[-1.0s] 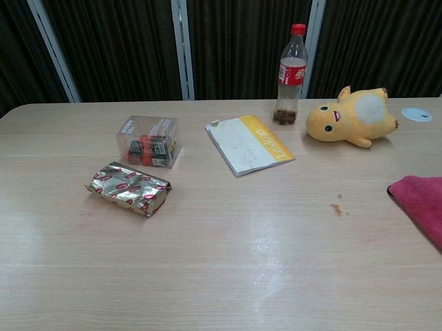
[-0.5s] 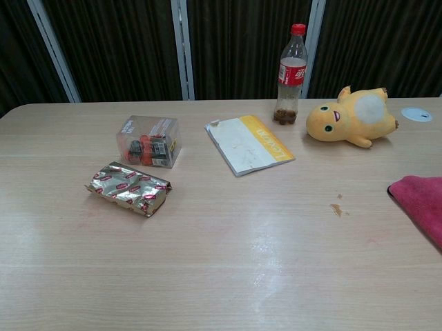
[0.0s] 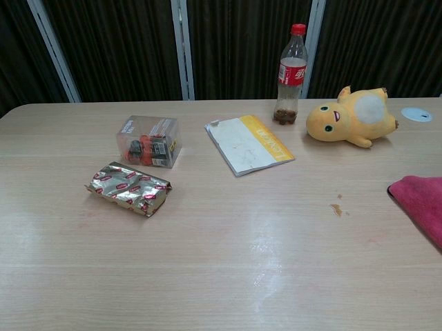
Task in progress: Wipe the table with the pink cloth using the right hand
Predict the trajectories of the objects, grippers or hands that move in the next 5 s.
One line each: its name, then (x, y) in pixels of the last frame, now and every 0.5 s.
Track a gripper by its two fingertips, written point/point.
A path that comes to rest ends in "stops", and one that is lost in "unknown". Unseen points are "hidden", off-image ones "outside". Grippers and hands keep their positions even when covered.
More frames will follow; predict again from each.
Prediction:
pink cloth: (428, 207) (428, 207) (428, 207) (428, 207) (428, 207) (428, 206) (425, 209) (399, 213) (358, 216) (312, 215) (364, 207)
right gripper: outside outside outside outside (441, 216)/(438, 162) (441, 211)/(434, 174) (430, 211)/(422, 186) (391, 213)/(383, 189) (338, 218)/(332, 192) (296, 214)/(290, 189) (353, 205)/(346, 181)

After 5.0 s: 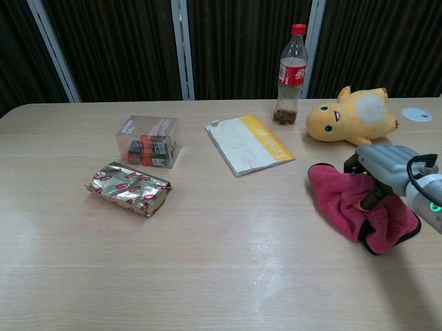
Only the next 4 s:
pink cloth: (364, 207) (411, 189) (418, 191) (379, 201) (350, 174) (396, 148) (397, 176) (393, 184) (393, 184)
right gripper: (353, 205)/(346, 181) (417, 187)/(415, 164) (429, 190)/(419, 166) (369, 197)/(361, 173) (353, 166)/(347, 142) (404, 140)/(397, 116) (430, 145)/(413, 97) (441, 132)/(429, 84) outside

